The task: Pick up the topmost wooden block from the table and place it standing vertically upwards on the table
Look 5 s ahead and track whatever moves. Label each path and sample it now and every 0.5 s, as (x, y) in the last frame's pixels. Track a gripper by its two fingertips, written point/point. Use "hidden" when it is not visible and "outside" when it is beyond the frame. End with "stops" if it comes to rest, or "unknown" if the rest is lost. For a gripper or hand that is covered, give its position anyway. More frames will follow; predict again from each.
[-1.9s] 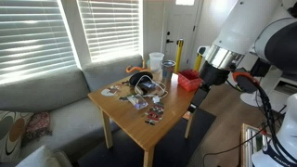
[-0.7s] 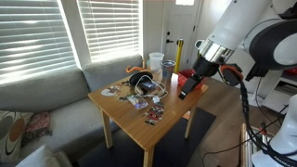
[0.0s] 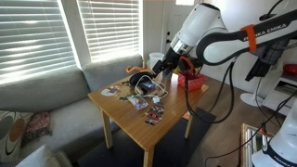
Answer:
light wooden block: (139, 91) (139, 91) (139, 91) (139, 91) (139, 91) (139, 91) (138, 91) (142, 90) (152, 90) (160, 94) (168, 97)
gripper: (166, 74)/(155, 77) (155, 80)/(143, 82) (147, 86)/(136, 88) (144, 86)/(136, 88) (142, 89)/(138, 90) (141, 91)/(138, 92) (142, 92)/(139, 93) (143, 88)/(141, 89) (155, 84)/(152, 85) (167, 85)/(163, 86) (176, 101)/(173, 102)

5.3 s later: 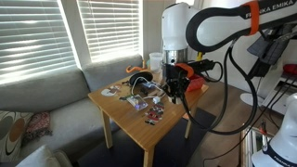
light wooden block: (174, 100) (175, 95) (174, 88) (168, 90) (161, 95) (154, 99) (153, 99) (151, 105) (142, 107) (137, 108) (137, 108)
gripper: (178, 101)/(175, 102) (179, 97)/(176, 98) (180, 88)/(177, 87) (177, 88)/(173, 88) (170, 88)/(166, 87) (158, 98)/(154, 97) (156, 98)/(153, 98) (155, 105)/(151, 104) (146, 107)/(142, 106) (141, 107)/(138, 105) (141, 109)/(138, 108)

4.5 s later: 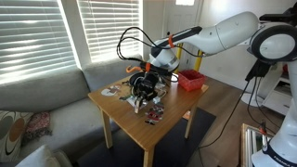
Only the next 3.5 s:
gripper: (141, 107)/(138, 106) (141, 109)/(137, 108) (143, 109)/(135, 107) (147, 107)/(131, 103) (156, 104)/(137, 101) (163, 89)/(144, 87) (175, 81)/(157, 83) (183, 76)/(166, 80)

